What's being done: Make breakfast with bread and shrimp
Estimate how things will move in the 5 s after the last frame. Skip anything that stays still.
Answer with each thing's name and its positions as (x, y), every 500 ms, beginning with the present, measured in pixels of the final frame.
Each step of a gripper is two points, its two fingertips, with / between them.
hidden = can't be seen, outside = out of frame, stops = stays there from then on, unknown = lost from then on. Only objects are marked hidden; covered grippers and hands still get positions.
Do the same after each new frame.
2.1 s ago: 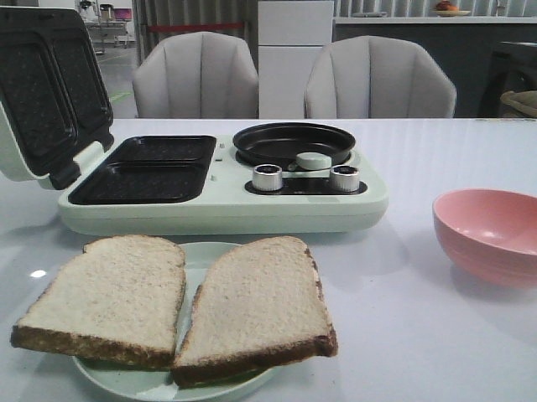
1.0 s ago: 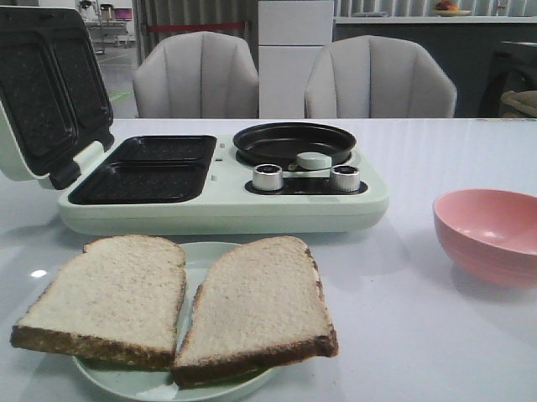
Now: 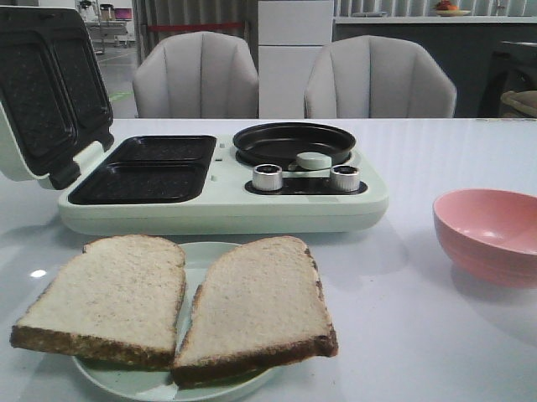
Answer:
bread slice: (105, 300) (105, 300) (105, 300) (105, 300) (105, 300) (107, 296) (112, 269) (119, 170) (145, 75) (174, 50) (175, 110)
left gripper: outside outside outside outside (55, 229)/(30, 365) (71, 279)/(55, 359) (72, 271)/(66, 300) (75, 152)/(70, 175) (96, 42)/(94, 69) (140, 34)/(138, 52) (152, 97)/(150, 119)

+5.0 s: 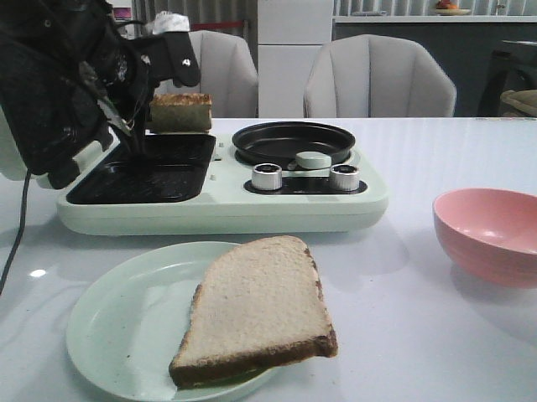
bread slice: (175, 113) (178, 137) (177, 139) stops
bread slice: (256, 310) (256, 310) (256, 310) (256, 310) (256, 310) (256, 310) (256, 310) (257, 311) (260, 298) (257, 220) (199, 107)
left gripper: (153, 100)/(151, 122) (155, 116)/(150, 146) (94, 62)/(100, 105) (35, 8)/(52, 64) outside outside outside outside outside outside outside
right gripper: outside outside outside outside outside outside (336, 219)/(399, 260) (295, 291)/(339, 321) (282, 285)/(300, 305) (273, 194)/(290, 213) (220, 85)/(236, 104)

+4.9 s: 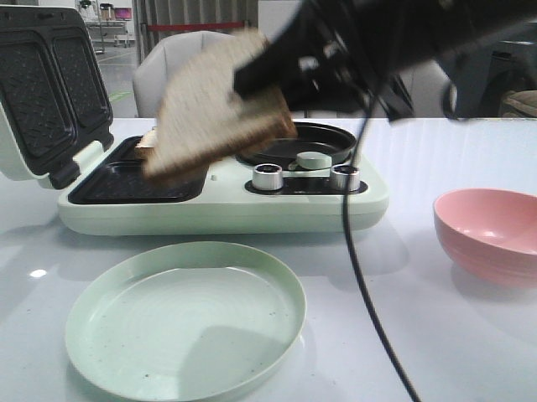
bread slice: (216, 107) (148, 104) (133, 132) (134, 168) stops
right gripper: (238, 84)/(254, 103) (163, 89)/(179, 106) (154, 59)/(190, 78) (163, 18)/(224, 41) outside outside outside outside outside outside outside

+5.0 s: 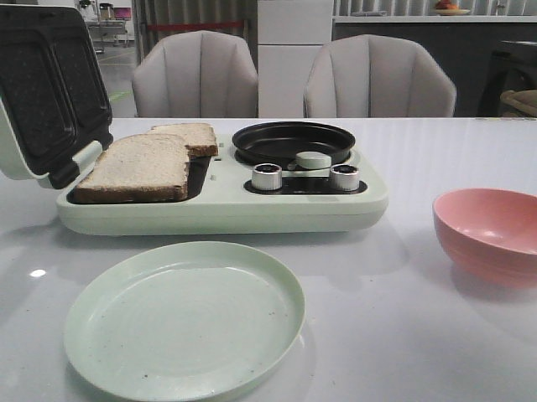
mint green sandwich maker lid: (50, 95) (128, 122) (141, 147) stops
pink bowl: (492, 237) (492, 237) (492, 237) (492, 237) (492, 237) (492, 237) (482, 200) (466, 147) (380, 23) (326, 30) (308, 58)
shrimp: hidden hidden hidden hidden hidden hidden hidden (431, 157) (356, 39) (312, 64) (301, 96)
shrimp: hidden hidden hidden hidden hidden hidden hidden (449, 163) (368, 44) (337, 67) (316, 99)
left gripper: outside (96, 34)/(79, 46) (163, 5)/(146, 11) outside outside outside outside outside outside outside outside
right gripper: outside outside outside outside outside outside outside (516, 134)/(534, 146) outside (301, 20)/(305, 5) (279, 68)/(276, 48)

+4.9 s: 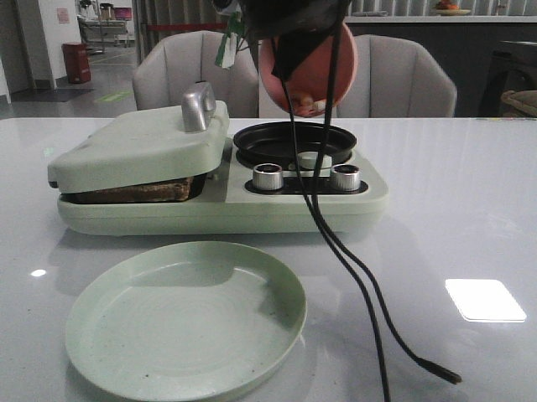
pink bowl: (308, 65) (309, 29) (303, 7) (309, 11) (309, 12) (382, 25) (478, 124) (499, 222) (495, 238) stops
shrimp: (301, 103) (300, 66) (294, 21) (291, 104) (275, 146) (263, 152) stops
shrimp: (315, 106) (320, 67) (314, 21) (303, 85) hidden hidden hidden hidden hidden hidden hidden
right gripper: (280, 75)/(277, 55) (276, 37)/(274, 18) outside (280, 10)/(275, 0) (278, 6)/(273, 0) outside outside outside outside (495, 38)/(522, 57) outside

